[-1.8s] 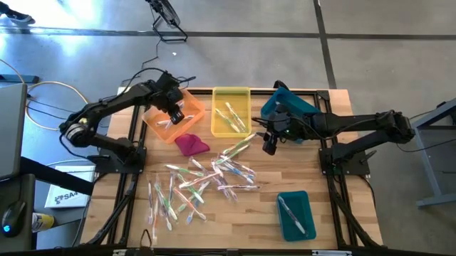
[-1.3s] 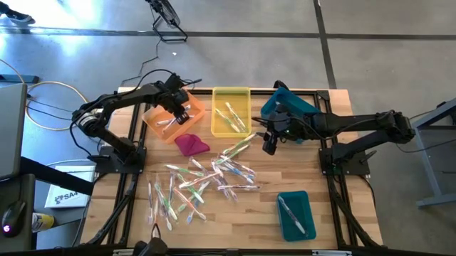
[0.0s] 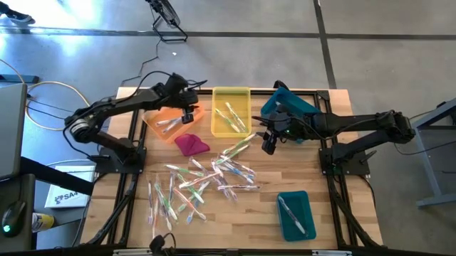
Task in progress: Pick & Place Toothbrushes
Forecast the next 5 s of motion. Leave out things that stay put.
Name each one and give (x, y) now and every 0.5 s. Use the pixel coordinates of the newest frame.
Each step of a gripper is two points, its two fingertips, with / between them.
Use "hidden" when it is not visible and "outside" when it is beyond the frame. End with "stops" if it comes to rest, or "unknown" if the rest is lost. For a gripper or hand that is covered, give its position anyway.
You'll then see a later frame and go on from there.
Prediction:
robot's left gripper: (198, 102)/(198, 106) (187, 109)/(188, 114) (187, 117)/(188, 123) (188, 119)/(189, 124) (188, 114)/(189, 120) (188, 115)/(189, 120) (188, 119)/(188, 124) stops
robot's right gripper: (256, 132)/(260, 125) (256, 132)/(260, 125) (255, 133)/(258, 125) (255, 133)/(258, 125) (255, 131)/(258, 123) (252, 129)/(256, 122) (247, 136)/(250, 128) (243, 165)/(244, 156) (244, 179)/(244, 172) (242, 189)/(243, 183) (239, 189)/(240, 183)

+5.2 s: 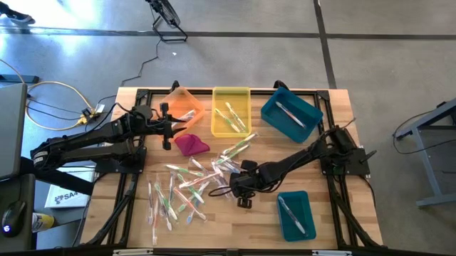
purple wrapped toothbrush: (239, 187) (239, 187) (239, 187) (239, 186) (244, 177) (250, 164) (267, 173) (282, 183) (286, 195) (290, 207) (291, 210)
robot's right gripper: (237, 190)/(238, 183) (239, 190)/(240, 183) (239, 188)/(240, 184) (240, 188)/(240, 188) (236, 180)/(236, 180) (252, 164)/(253, 163) (272, 174)/(272, 173) (283, 185)/(283, 185) (287, 195)/(287, 195) (291, 208)/(291, 207) (292, 211)/(292, 211)

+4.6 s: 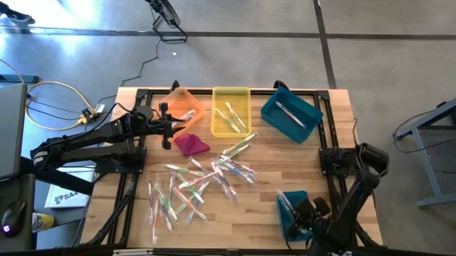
robot's right gripper: (292, 209)/(292, 209) (292, 213)/(294, 212) (292, 215)/(297, 211) (287, 208)/(291, 203) (264, 195)/(267, 189) (255, 172)/(256, 165) (243, 154)/(243, 147) (236, 149)/(235, 142) (233, 147)/(233, 139) (234, 154)/(233, 145) (236, 157)/(235, 149)

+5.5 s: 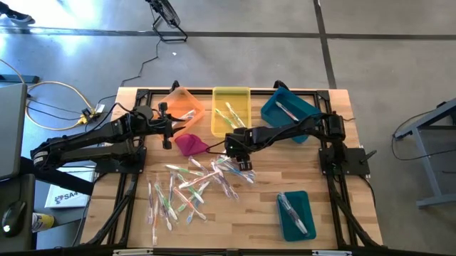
green wrapped toothbrush: (233, 154) (234, 153) hidden hidden (226, 122) (215, 120) (213, 121) (213, 122) (213, 122) (216, 119) (219, 115)
robot's left gripper: (185, 121)/(186, 126) (185, 121)/(186, 126) (185, 121)/(186, 126) (188, 119)/(188, 125) (202, 116)/(203, 122) (210, 116)/(210, 122) (214, 121)/(214, 127) (214, 123)/(214, 124) (214, 124)/(214, 124) (212, 115)/(212, 115) (221, 107)/(221, 108)
robot's right gripper: (237, 156)/(236, 151) (237, 155)/(237, 154) (237, 153)/(237, 153) (236, 135)/(236, 134) (226, 124)/(226, 124) (216, 123)/(216, 122) (215, 123)/(215, 123) (216, 123)/(216, 122) (217, 125)/(217, 119) (234, 119)/(237, 107) (238, 125)/(241, 115)

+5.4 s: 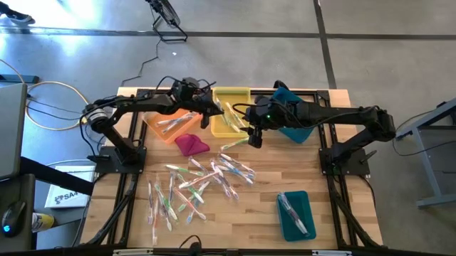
robot's left gripper: (224, 112)/(224, 113) (221, 114)/(221, 115) (221, 107)/(222, 114) (225, 100)/(225, 108) (223, 91)/(224, 99) (226, 104)/(226, 105) (225, 108)/(225, 108) (211, 115)/(211, 116) (203, 138)/(203, 138) (192, 145)/(192, 145) (187, 145)/(187, 145)

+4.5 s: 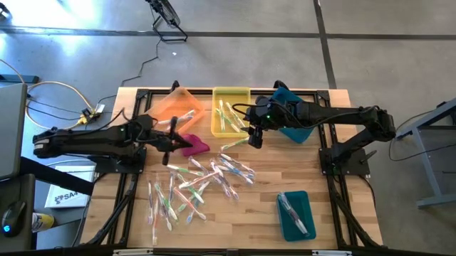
robot's left gripper: (192, 145)/(192, 145) (187, 145)/(187, 145) (187, 145)/(187, 145) (187, 145)/(187, 145) (188, 145)/(188, 145) (188, 141)/(188, 141) (188, 142)/(188, 142) (189, 145)/(189, 145) (191, 158)/(191, 158) (190, 170)/(190, 170) (193, 173)/(193, 173)
robot's right gripper: (241, 128)/(244, 120) (241, 128)/(243, 120) (241, 128)/(243, 120) (241, 128)/(243, 120) (240, 127)/(242, 119) (233, 132)/(233, 125) (233, 130)/(233, 130) (253, 126)/(253, 126) (255, 126)/(255, 126) stops

